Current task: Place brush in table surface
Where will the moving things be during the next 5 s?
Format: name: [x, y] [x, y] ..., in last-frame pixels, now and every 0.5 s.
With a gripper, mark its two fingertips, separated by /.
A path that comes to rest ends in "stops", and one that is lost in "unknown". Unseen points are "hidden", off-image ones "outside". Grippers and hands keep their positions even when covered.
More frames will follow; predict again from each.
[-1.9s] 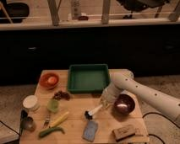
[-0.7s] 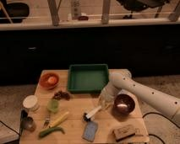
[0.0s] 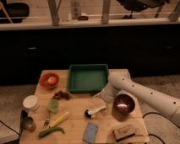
robot's right gripper: [107, 115]/[93, 100] [108, 114]/[93, 100] [108, 111]/[94, 98] stops

